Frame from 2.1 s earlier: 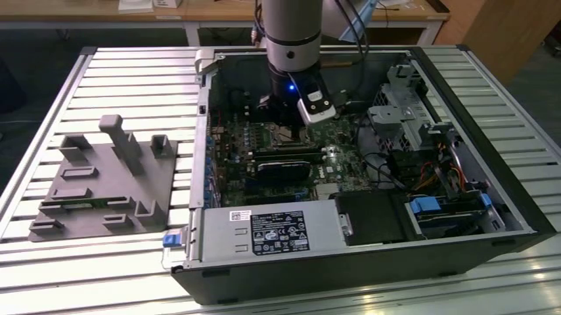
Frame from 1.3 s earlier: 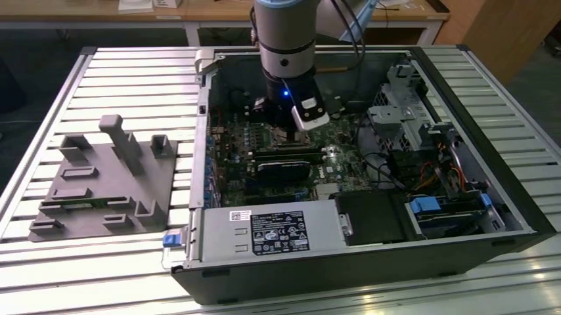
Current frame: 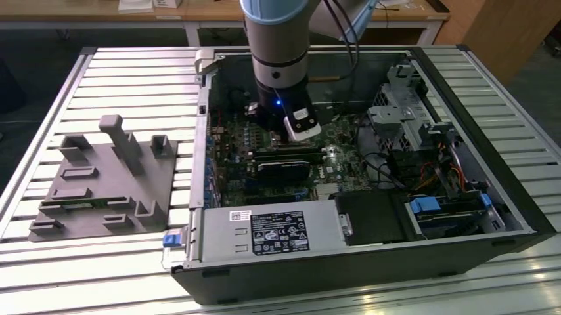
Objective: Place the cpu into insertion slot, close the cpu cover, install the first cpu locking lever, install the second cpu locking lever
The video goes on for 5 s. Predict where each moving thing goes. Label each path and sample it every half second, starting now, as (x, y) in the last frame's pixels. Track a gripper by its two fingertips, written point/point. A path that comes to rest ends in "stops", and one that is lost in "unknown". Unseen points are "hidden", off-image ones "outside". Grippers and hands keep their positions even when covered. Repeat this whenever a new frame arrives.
gripper: (286, 145)/(286, 145) (284, 146)/(283, 146) (283, 147)/(282, 147) (282, 148)/(282, 148) (280, 148)/(279, 148) (277, 149)/(277, 149) (277, 151)/(277, 151) (276, 150)/(276, 150) (274, 150)/(274, 150) stops

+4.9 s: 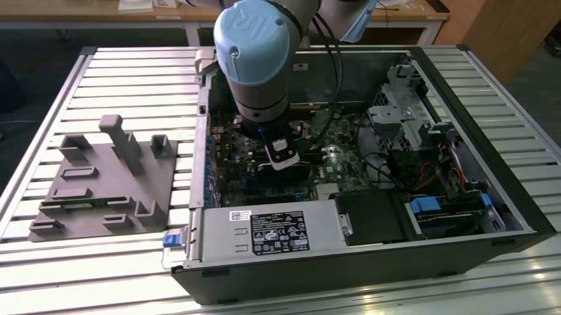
gripper: (271, 148)/(271, 148) (271, 148)/(271, 148) (271, 147)/(271, 147) (271, 143)/(271, 143) (273, 143)/(272, 143) (277, 146)/(277, 146) (282, 144)/(281, 144) (284, 141)/(284, 141) (286, 141)/(285, 141) (288, 139)/(288, 139) (290, 136)/(290, 136)

